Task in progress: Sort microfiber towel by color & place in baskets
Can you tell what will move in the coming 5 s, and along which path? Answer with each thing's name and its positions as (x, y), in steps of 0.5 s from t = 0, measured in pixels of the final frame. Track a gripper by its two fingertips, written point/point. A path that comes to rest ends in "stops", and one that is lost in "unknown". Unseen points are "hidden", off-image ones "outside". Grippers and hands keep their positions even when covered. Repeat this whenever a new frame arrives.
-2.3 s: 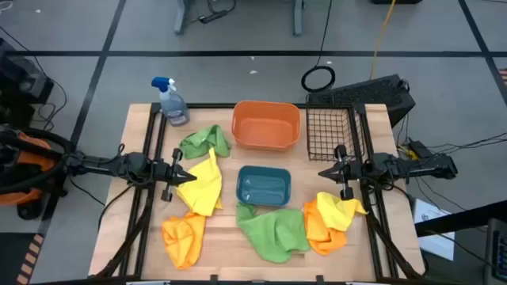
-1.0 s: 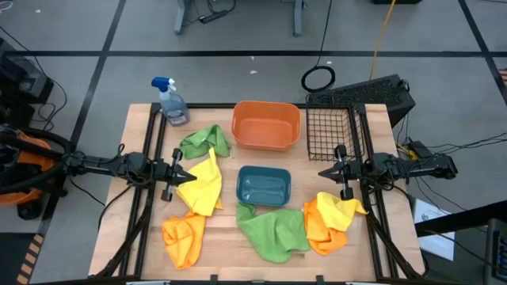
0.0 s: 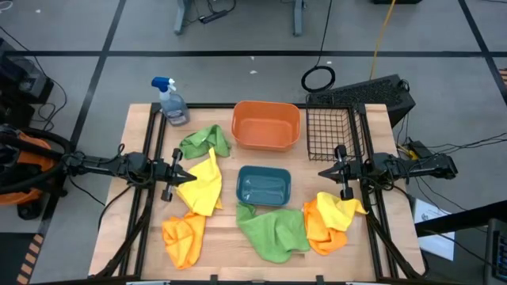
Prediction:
robot's left gripper: (197, 179)/(197, 179) (197, 179)/(197, 179) (197, 179)/(197, 179) (197, 178)/(197, 178) (197, 178)/(197, 178) (198, 174)/(198, 174) (193, 170)/(193, 170) (187, 161)/(187, 162) (191, 163)/(191, 163) (193, 160)/(193, 162) (197, 150)/(199, 156)

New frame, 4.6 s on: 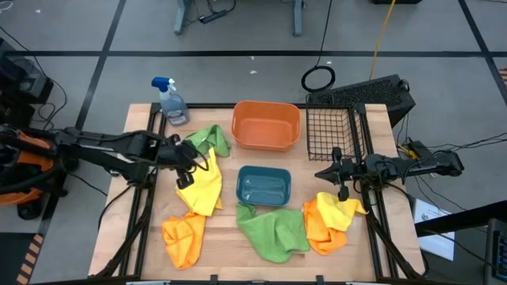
green microfiber towel: (205, 142) (205, 142) (205, 142) (205, 143) (205, 144) (207, 145) (209, 146) (216, 152) (227, 163) (240, 175) (246, 182)
robot's left gripper: (194, 162)/(195, 164) (196, 147)/(199, 153) (199, 139)/(203, 148) (200, 138)/(204, 147) (198, 143)/(202, 151) (200, 146)/(201, 149) (204, 144)/(205, 144) (210, 153)/(210, 154) (222, 162)/(222, 162) (236, 172)/(236, 173) (237, 178)/(237, 178)
robot's right gripper: (314, 175)/(314, 175) (314, 173)/(314, 173) (314, 173)/(314, 173) (312, 175)/(312, 175) (312, 175)/(312, 175) (312, 174)/(312, 174) (313, 170)/(313, 170) (317, 165)/(317, 165) (313, 168)/(313, 168) (276, 190)/(275, 187) (244, 209)/(248, 193)

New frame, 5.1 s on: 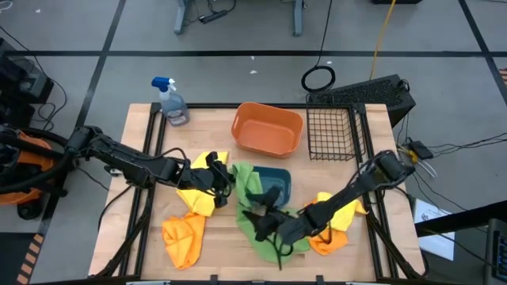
green microfiber towel: (246, 183) (245, 189) (241, 196) (238, 199) (240, 201) (245, 201) (258, 197) (287, 170) (308, 152) (334, 117) (331, 112)
robot's left gripper: (237, 178)/(237, 179) (241, 195)/(241, 195) (240, 202)/(240, 203) (239, 206)/(239, 207) (238, 211)/(236, 217) (232, 217)/(231, 224) (227, 221)/(224, 228) (227, 215)/(225, 222) (229, 215)/(227, 222) (232, 212)/(231, 219) (232, 212)/(231, 219)
robot's right gripper: (241, 210)/(245, 195) (239, 205)/(245, 191) (238, 208)/(245, 193) (235, 209)/(239, 197) (238, 204)/(239, 201) (245, 204)/(246, 203) (260, 201)/(261, 200) (291, 173)/(292, 171) (312, 154)/(313, 153) (336, 119)/(338, 118) (329, 111)/(330, 110)

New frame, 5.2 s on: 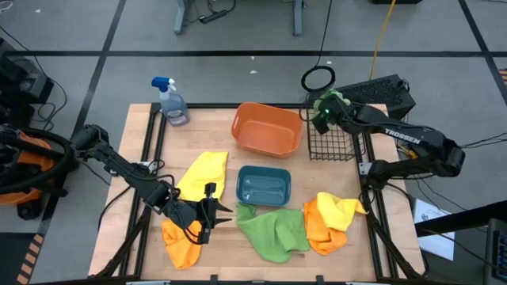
green microfiber towel: (330, 110) (327, 117) (326, 123) stops
robot's right gripper: (330, 109)/(332, 108) (326, 117)/(329, 116) (323, 124)/(325, 123) (322, 125)/(330, 121) (323, 127)/(335, 121) (312, 153)/(318, 145) (307, 202)/(307, 188) (292, 235)/(293, 220) (275, 245)/(281, 225) (269, 242)/(278, 222) (270, 238)/(275, 227)

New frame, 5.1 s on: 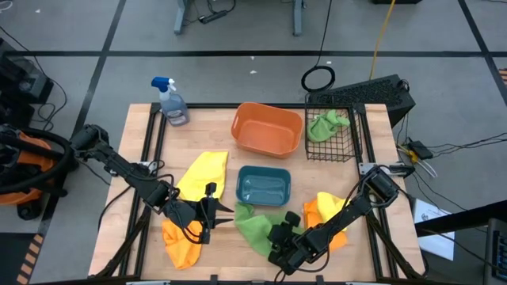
green microfiber towel: (268, 231) (265, 230) (264, 218) (258, 215) (249, 229) (245, 239) (245, 240) (244, 240) (242, 229) (245, 217) (246, 214)
robot's left gripper: (234, 212)/(233, 219) (234, 215)/(233, 222) (237, 224)/(235, 231) (239, 220)/(237, 227) (223, 244)/(220, 251) (225, 234)/(223, 248) (234, 234)/(232, 254) (240, 235)/(238, 244) (240, 230)/(240, 231) (238, 213)/(238, 213) (240, 207)/(240, 207)
robot's right gripper: (271, 236)/(274, 229) (270, 235)/(271, 235) (267, 218)/(267, 218) (263, 211)/(263, 211) (254, 234)/(254, 234) (244, 241)/(244, 240) (244, 241)/(243, 241) (244, 241)/(244, 241) (247, 233)/(246, 220) (261, 228)/(265, 209) (258, 225)/(263, 205)

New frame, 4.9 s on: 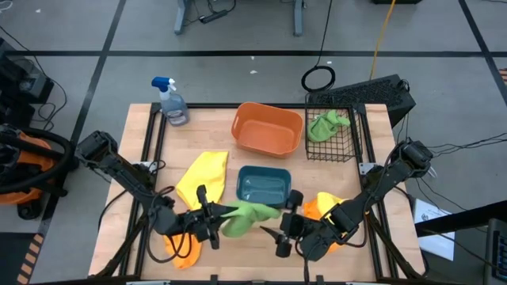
green microfiber towel: (246, 216) (246, 205) (245, 195) (248, 190) (254, 195) (262, 205) (262, 205) (263, 200) (262, 198) stops
robot's left gripper: (239, 210)/(239, 210) (245, 193)/(245, 193) (246, 192)/(246, 192) (247, 201)/(247, 201) (242, 207)/(243, 215) (231, 212)/(232, 232) (250, 197)/(251, 215) (259, 194)/(260, 211) (258, 194)/(259, 210) (259, 206)/(259, 207) (255, 200)/(255, 201)
robot's right gripper: (260, 225)/(265, 206) (250, 214)/(257, 196) (240, 206)/(248, 188) (245, 195)/(246, 194) (258, 197)/(258, 197) (266, 211)/(266, 211) (264, 207)/(265, 206) (263, 203)/(263, 203) (260, 204)/(261, 203) (259, 209)/(260, 205) (270, 221)/(275, 205)

